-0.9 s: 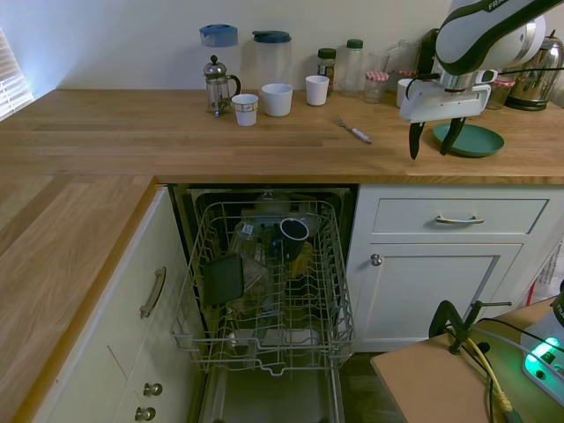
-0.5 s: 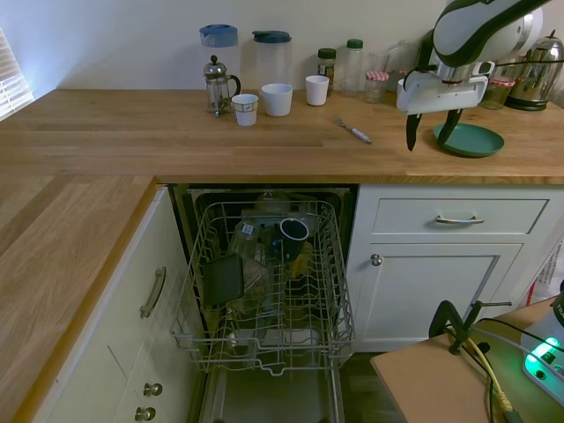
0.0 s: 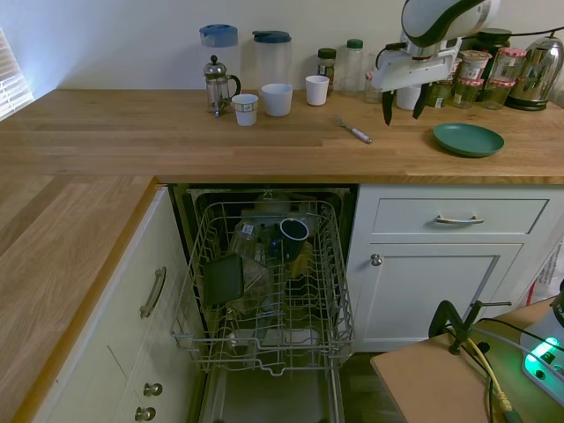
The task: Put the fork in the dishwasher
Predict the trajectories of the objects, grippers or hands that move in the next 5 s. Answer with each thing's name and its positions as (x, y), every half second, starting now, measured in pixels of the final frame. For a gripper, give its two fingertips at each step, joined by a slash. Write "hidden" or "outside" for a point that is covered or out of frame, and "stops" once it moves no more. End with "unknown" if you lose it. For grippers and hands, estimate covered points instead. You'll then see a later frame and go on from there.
white-handled fork: (353, 130) (353, 130) (353, 130) (353, 130) (353, 130) (353, 130) (354, 127) (355, 122) (357, 123) (350, 132) (333, 175)
robot gripper: (388, 125)/(415, 119) (349, 126)/(373, 121) (345, 129)/(368, 124) (343, 132)/(366, 128) (345, 135)/(365, 130) (351, 133)/(360, 131) (353, 130)/(360, 128) (354, 125)/(360, 123) (355, 125)/(361, 124) (348, 133)/(354, 133) (330, 174)/(337, 173)

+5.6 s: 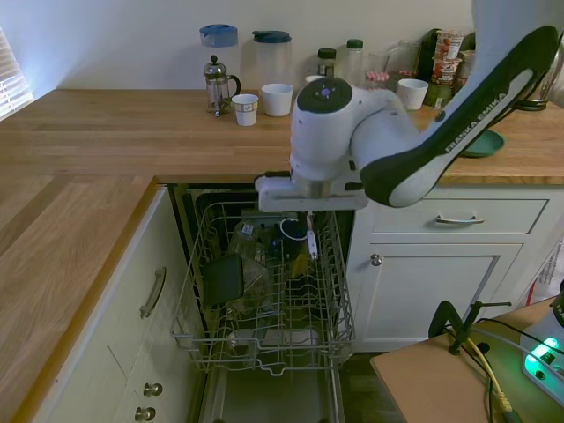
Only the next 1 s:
white-handled fork: (310, 235) (306, 270) (303, 290)
robot gripper: (307, 232)/(314, 231) (303, 267)/(309, 266) (299, 287)/(306, 286)

